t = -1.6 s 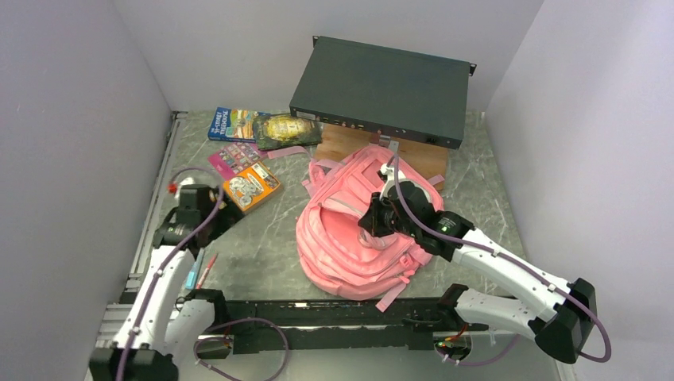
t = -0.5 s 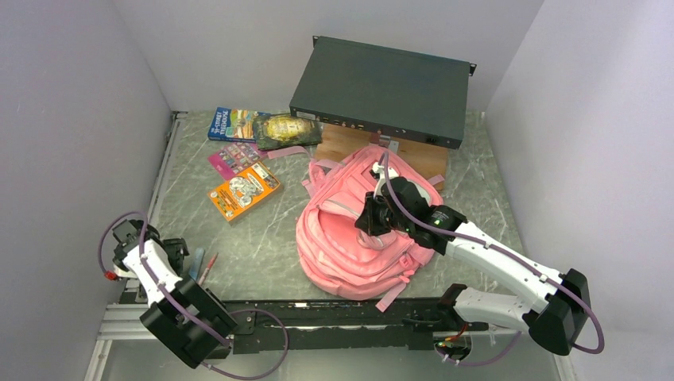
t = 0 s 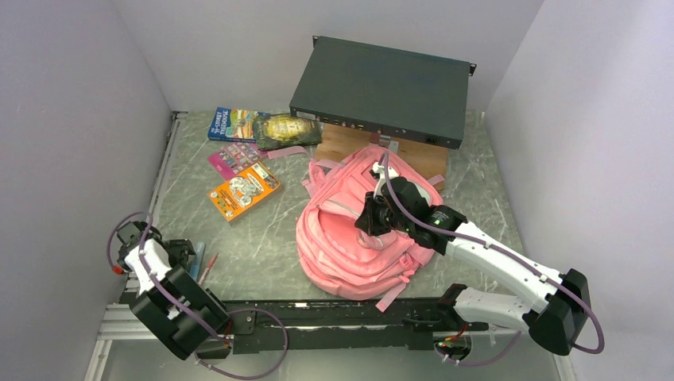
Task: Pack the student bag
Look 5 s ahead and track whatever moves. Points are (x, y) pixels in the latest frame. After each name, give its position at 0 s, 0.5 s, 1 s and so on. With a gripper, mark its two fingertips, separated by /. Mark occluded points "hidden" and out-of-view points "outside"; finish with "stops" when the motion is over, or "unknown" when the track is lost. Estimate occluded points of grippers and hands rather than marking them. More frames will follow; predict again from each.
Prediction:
light blue marker: (196, 263) (222, 249) (240, 238) (245, 234) (245, 235) (243, 239) (242, 241) hidden (242, 241) hidden (242, 241)
robot's left gripper: (192, 282)/(194, 255) (207, 265)/(221, 246) (225, 232)/(246, 215) (234, 231)/(246, 211) (243, 246)/(250, 226) (242, 245)/(248, 235) (257, 223)/(260, 220) (330, 228)/(332, 227) (350, 231)/(353, 230) (300, 229)/(322, 216) (228, 260)/(249, 238)

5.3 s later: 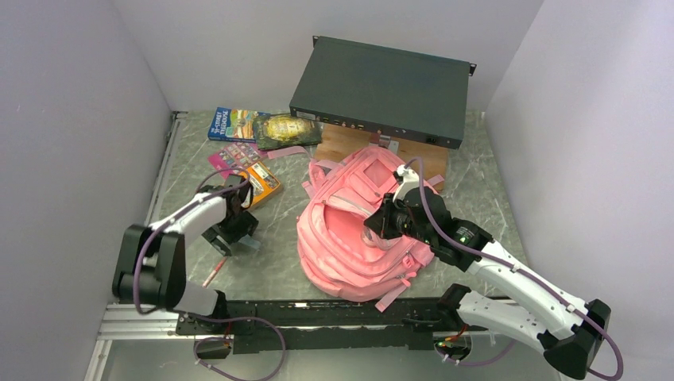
light blue marker: (242, 241) (241, 242) (241, 243) (293, 236) (336, 235) (349, 224) (357, 226) stops
robot's left gripper: (229, 254)/(249, 236) (238, 243)/(247, 233) (235, 240)/(238, 236) (279, 210)/(282, 208) (336, 237)/(338, 234) (345, 218)/(347, 214) (336, 226)/(349, 209) (273, 227)/(296, 211) (207, 268)/(217, 236) (208, 278)/(207, 246) (215, 279)/(212, 259)

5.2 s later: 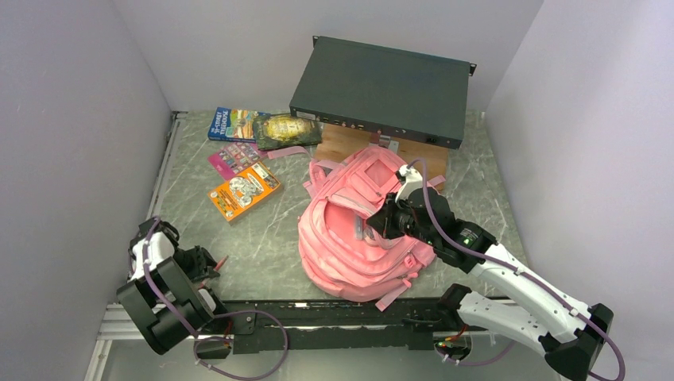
thin orange pen: (214, 273) (230, 257) (257, 229) (295, 220) (341, 231) (353, 235) (353, 231) (352, 232) (351, 232) hidden hidden
robot's left gripper: (217, 275)/(216, 266) (225, 264)/(225, 263) (259, 230)/(259, 229) (307, 227)/(307, 227) (354, 246)/(354, 245) (357, 240)/(357, 239) (351, 229)/(352, 228) (339, 229)/(360, 218) (294, 204)/(313, 201) (295, 214)/(312, 210) (288, 219)/(311, 214)
robot's right gripper: (369, 219)/(370, 219) (369, 220)/(369, 219) (367, 220)/(367, 220) (360, 219)/(360, 219) (359, 218)/(360, 217) (364, 218)/(365, 218) (368, 217)/(369, 217) (374, 217)/(374, 217) (354, 229)/(357, 228) (343, 255)/(359, 247) (351, 252)/(356, 251)

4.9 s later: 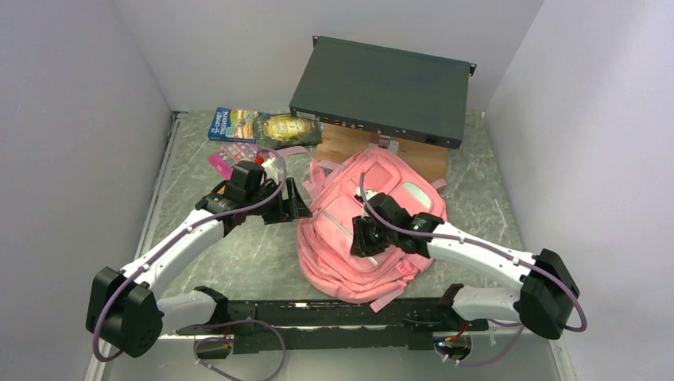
pink backpack: (368, 225) (368, 225) (368, 223) (368, 220) (367, 222) (366, 224) (363, 227) (360, 229) (355, 226) stops
robot's left gripper: (292, 218)/(311, 215) (293, 233)/(309, 228) (305, 224)/(305, 224) (311, 215)/(311, 215) (312, 216)/(312, 216) (306, 213)/(306, 213) (302, 215)/(302, 215) (297, 214)/(297, 214) (284, 209)/(284, 209) (276, 212)/(286, 205) (272, 247)/(290, 236)
robot's right gripper: (352, 251)/(357, 250) (355, 249)/(360, 247) (329, 206)/(352, 201) (315, 188)/(335, 183) (320, 194)/(327, 191) (315, 196)/(316, 196) (299, 220)/(299, 219) (308, 247)/(308, 246) (318, 264)/(318, 263) (324, 268)/(324, 267) (318, 263)/(318, 263)

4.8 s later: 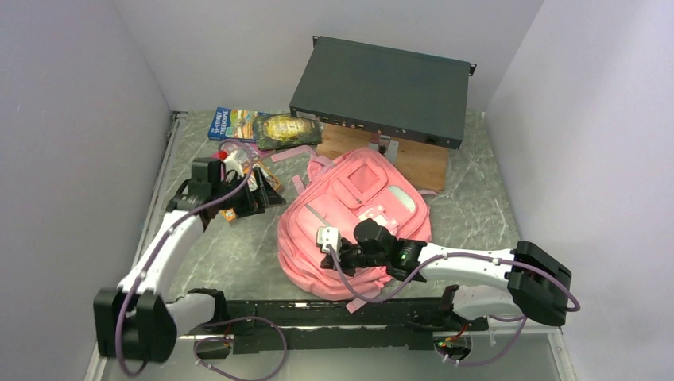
pink backpack: (354, 224) (355, 220) (356, 217) (355, 213) (351, 210) stops
robot's left gripper: (264, 210)/(285, 202) (283, 259)/(301, 248) (288, 234)/(288, 234) (287, 226)/(287, 226) (285, 216)/(285, 216) (283, 215)/(283, 215) (284, 216)/(284, 216) (284, 216)/(284, 216) (283, 218)/(283, 218) (284, 225)/(284, 225) (284, 230)/(284, 230)
robot's right gripper: (320, 266)/(320, 265) (320, 265)/(320, 264) (329, 256)/(329, 255) (339, 250)/(339, 248) (336, 248)/(336, 248) (352, 246)/(352, 245) (349, 249)/(360, 244) (340, 258)/(356, 251) (350, 251)/(350, 251) (361, 246)/(378, 243) (365, 269)/(377, 267)

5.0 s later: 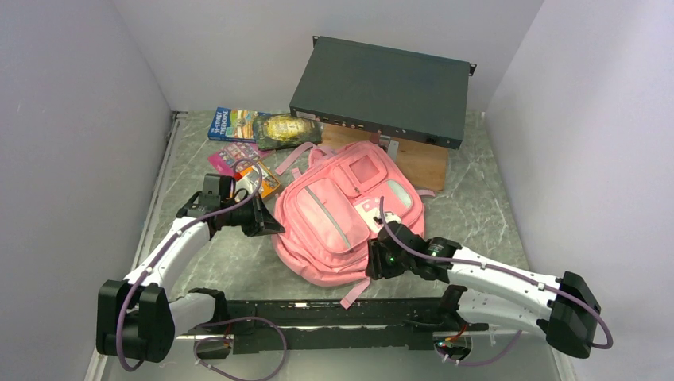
robot's left gripper: (284, 230)/(284, 230) (284, 230)/(284, 230) (290, 235)/(290, 235) (294, 238)/(296, 237) (282, 236)/(298, 240) (313, 245)/(320, 261) (316, 249)/(319, 258) (319, 257)/(319, 257) (317, 261)/(317, 261) (314, 263)/(315, 263) (302, 256)/(313, 258)
robot's right gripper: (367, 272)/(377, 269) (365, 277)/(372, 275) (344, 280)/(346, 279) (314, 266)/(315, 265) (319, 261)/(320, 260) (318, 258)/(319, 257) (319, 253)/(319, 253) (321, 250)/(331, 245) (331, 262)/(340, 252) (326, 275)/(334, 267) (322, 270)/(325, 267)

